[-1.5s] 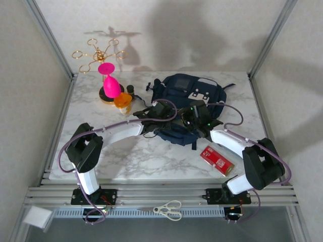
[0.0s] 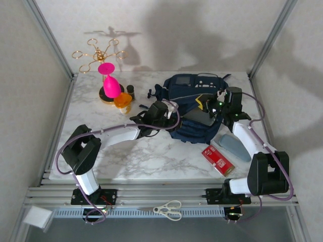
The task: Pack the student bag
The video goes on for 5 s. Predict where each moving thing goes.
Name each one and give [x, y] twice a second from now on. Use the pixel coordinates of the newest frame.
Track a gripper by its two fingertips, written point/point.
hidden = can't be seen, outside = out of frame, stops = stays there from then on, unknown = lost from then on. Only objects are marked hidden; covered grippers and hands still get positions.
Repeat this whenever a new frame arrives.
light blue glasses case: [235, 148] [235, 148] [236, 148] [236, 148] [236, 148] [236, 148] [236, 148] [236, 148] [232, 146] [227, 144] [227, 144]
robot's left gripper: [174, 119]/[180, 122] [176, 116]/[184, 119] [176, 117]/[178, 117] [174, 117]/[176, 119] [174, 120]/[174, 120] [166, 115]/[167, 115] [160, 113]/[160, 113] [181, 128]/[185, 129] [212, 153]/[218, 153] [218, 139]/[223, 138] [207, 133]/[212, 132]
robot's right gripper: [196, 99]/[197, 101] [196, 99]/[197, 100] [196, 98]/[196, 99] [196, 98]/[196, 99] [195, 97]/[196, 98] [195, 97]/[196, 98] [194, 97]/[196, 103] [234, 114]/[242, 130] [246, 132]/[251, 149] [228, 135]/[234, 151] [231, 131]/[241, 147]

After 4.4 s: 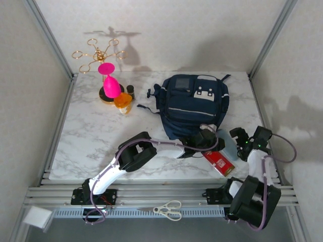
navy blue backpack: [193, 105] [192, 102] [191, 102] [192, 102] [192, 103] [191, 103] [192, 100] [193, 99] [193, 101] [194, 103] [194, 106]
light blue glasses case: [228, 145] [227, 144] [224, 143] [220, 140] [223, 135] [226, 131] [228, 126] [228, 123] hidden hidden hidden
robot's left gripper: [219, 144]/[224, 144] [212, 136]/[217, 135] [194, 124]/[199, 123] [182, 116]/[190, 119] [181, 110]/[189, 118] [183, 109]/[189, 122] [191, 110]/[192, 113] [193, 108]/[193, 108] [202, 96]/[202, 96] [205, 96]/[205, 96] [206, 97]/[206, 97]
robot's right gripper: [232, 134]/[239, 149] [228, 135]/[237, 151] [226, 134]/[237, 148] [211, 140]/[224, 151] [215, 140]/[225, 147] [221, 129]/[230, 138] [221, 125]/[229, 134] [222, 121]/[231, 129] [210, 122]/[219, 130] [200, 105]/[209, 117] [199, 112]/[202, 118]

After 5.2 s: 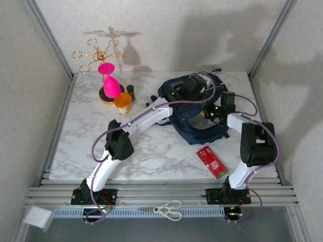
robot's left gripper: [206, 96]/[206, 96] [207, 95]/[208, 95] [203, 112]/[208, 114] [170, 100]/[176, 99] [176, 111]/[182, 108] [176, 112]/[183, 109] [174, 114]/[180, 110] [176, 109]/[179, 105] [177, 114]/[179, 109] [180, 115]/[182, 110] [181, 114]/[182, 110]
robot's right gripper: [197, 106]/[199, 110] [203, 100]/[205, 107] [222, 103]/[227, 110] [204, 118]/[208, 124] [209, 110]/[214, 115] [208, 115]/[216, 124] [206, 110]/[206, 111] [206, 105]/[206, 106] stops

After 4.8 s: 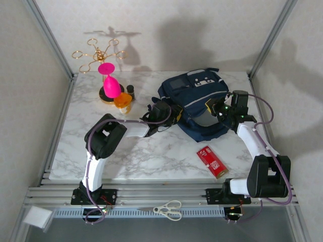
navy blue backpack: [196, 103] [196, 103] [197, 103] [197, 103] [198, 103] [200, 104] [203, 105] [206, 106] stops
robot's left gripper: [181, 114]/[182, 110] [183, 114]/[185, 109] [185, 115]/[187, 111] [188, 112]/[188, 112] [189, 112]/[190, 111] [193, 113]/[193, 113] [198, 116]/[198, 116] [207, 120]/[207, 120] stops
robot's right gripper: [206, 104]/[206, 105] [206, 104]/[207, 105] [207, 104]/[207, 105] [208, 103]/[210, 108] [207, 112]/[214, 119] [194, 123]/[198, 126] [202, 120]/[208, 123] [207, 128]/[213, 131] [210, 128]/[216, 131] [207, 125]/[214, 128] [207, 122]/[214, 124]

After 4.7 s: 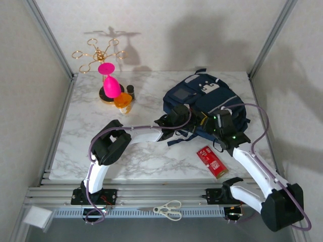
navy blue backpack: [206, 106] [206, 106] [205, 106] [200, 106] [194, 105] [192, 104] stops
robot's left gripper: [207, 118]/[207, 118] [206, 118]/[207, 118] [206, 118]/[206, 118] [192, 118]/[192, 117] [169, 103]/[169, 103] [170, 103]/[170, 103] [169, 103]/[170, 103] [169, 104]/[169, 103] [169, 105]/[171, 102] [183, 126]/[186, 119] [184, 121]/[185, 117]
robot's right gripper: [207, 122]/[215, 125] [208, 122]/[214, 125] [210, 125]/[211, 125] [207, 128]/[207, 128] [206, 129]/[207, 129] [191, 125]/[195, 126] [186, 125]/[191, 126] [186, 126]/[188, 126] [188, 126]/[189, 126] stops

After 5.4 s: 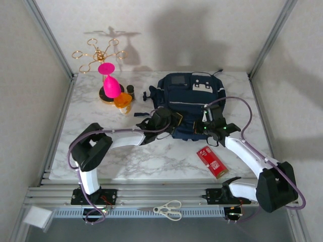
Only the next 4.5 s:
navy blue backpack: [190, 104] [183, 105] [183, 105] [183, 105] [181, 106] [177, 106] [174, 106] [173, 104] stops
robot's left gripper: [180, 117]/[180, 117] [163, 113]/[163, 112] [172, 118]/[174, 111] [188, 122]/[190, 117] [184, 120]/[184, 120] [168, 120]/[168, 120] [165, 118]/[165, 117] [160, 116]/[161, 116] [161, 116]/[161, 116] [159, 117]/[163, 113]
robot's right gripper: [196, 126]/[197, 126] [203, 123]/[204, 123] [201, 124]/[201, 124] [201, 124]/[202, 124] [203, 123]/[203, 123] [200, 119]/[201, 119] [202, 116]/[204, 116] [195, 113]/[201, 117] [182, 110]/[187, 114] [184, 107]/[185, 107]

